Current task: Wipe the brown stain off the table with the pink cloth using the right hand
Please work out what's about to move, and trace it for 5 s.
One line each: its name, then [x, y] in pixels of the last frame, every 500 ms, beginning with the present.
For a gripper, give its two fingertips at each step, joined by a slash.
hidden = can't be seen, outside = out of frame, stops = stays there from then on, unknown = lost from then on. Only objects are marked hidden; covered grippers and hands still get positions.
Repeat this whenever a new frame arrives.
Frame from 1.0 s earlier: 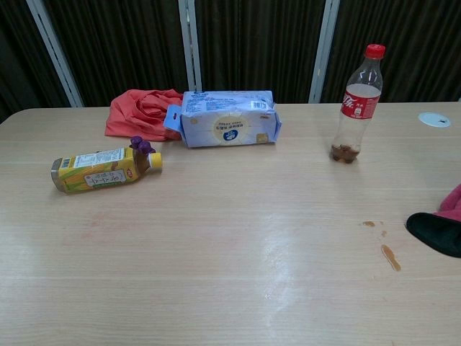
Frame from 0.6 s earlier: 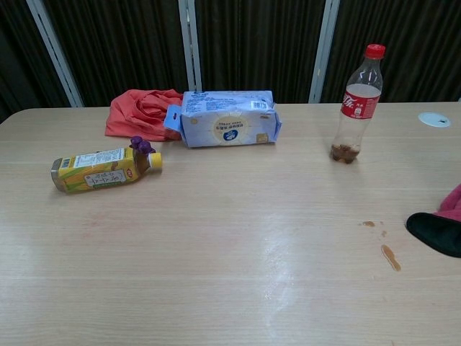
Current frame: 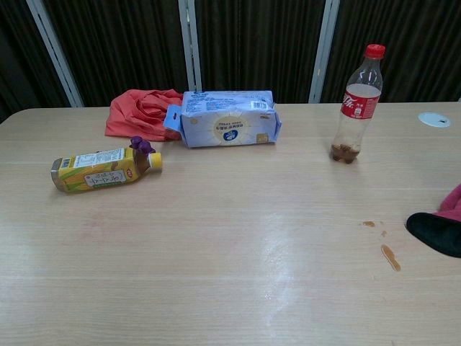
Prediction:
pink and black cloth: [442, 226] [442, 226] [442, 226] [440, 228] [386, 239] [331, 252] [353, 238] [432, 202] [420, 211] [346, 250] [340, 268]
right gripper: outside outside outside outside [364, 211]/[372, 235] [333, 219]/[341, 244] [362, 208]/[369, 232] [457, 174]/[460, 197] outside [342, 227]/[354, 255] [344, 246]/[357, 275]

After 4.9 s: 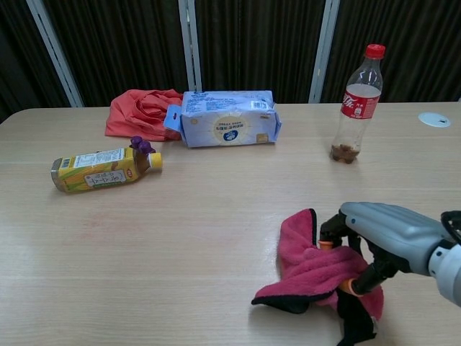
pink and black cloth: [324, 275] [384, 248] [419, 206] [421, 175] [414, 218] [362, 271] [365, 265] [396, 215] [383, 208] [375, 203] [375, 203]
right gripper: [326, 254]/[340, 285] [393, 224]/[404, 249] [451, 182]/[458, 205] [456, 143]/[460, 167] [438, 194]/[450, 221] [358, 252]/[376, 284] [368, 245]/[384, 275] [414, 179]/[425, 208] [420, 126]/[440, 189] [424, 92]/[449, 177] outside

